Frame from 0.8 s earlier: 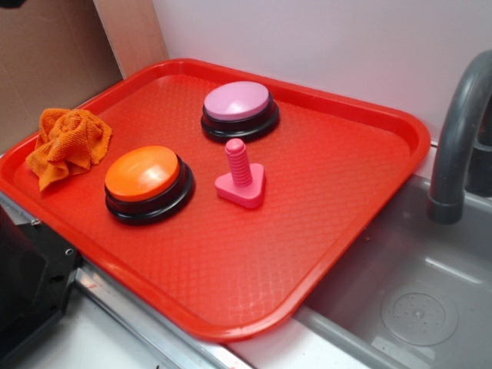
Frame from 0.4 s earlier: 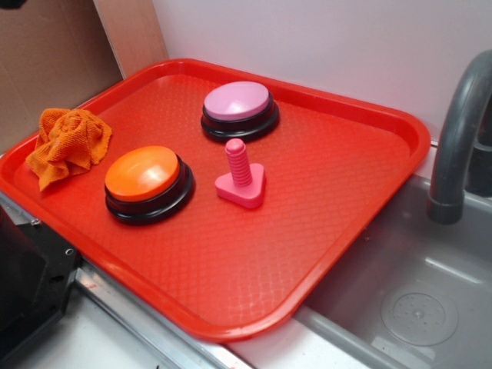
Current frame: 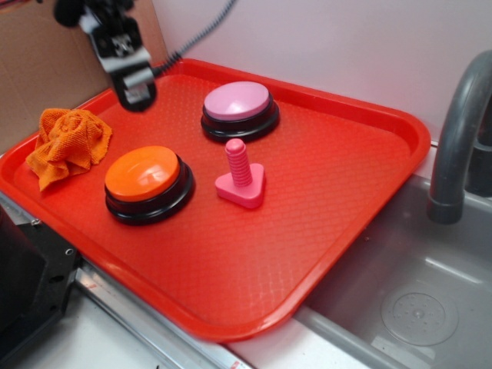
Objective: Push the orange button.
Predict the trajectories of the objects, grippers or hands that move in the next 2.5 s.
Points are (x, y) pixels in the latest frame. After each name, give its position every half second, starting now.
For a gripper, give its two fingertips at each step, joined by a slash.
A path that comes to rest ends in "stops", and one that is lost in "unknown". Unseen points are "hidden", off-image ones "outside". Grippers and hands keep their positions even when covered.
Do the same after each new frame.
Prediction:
robot's right gripper: (121, 64)/(143, 92) (161, 122)/(169, 161) (136, 163)/(146, 203) (107, 185)/(114, 222) (160, 107)/(173, 138) (184, 74)/(200, 106)

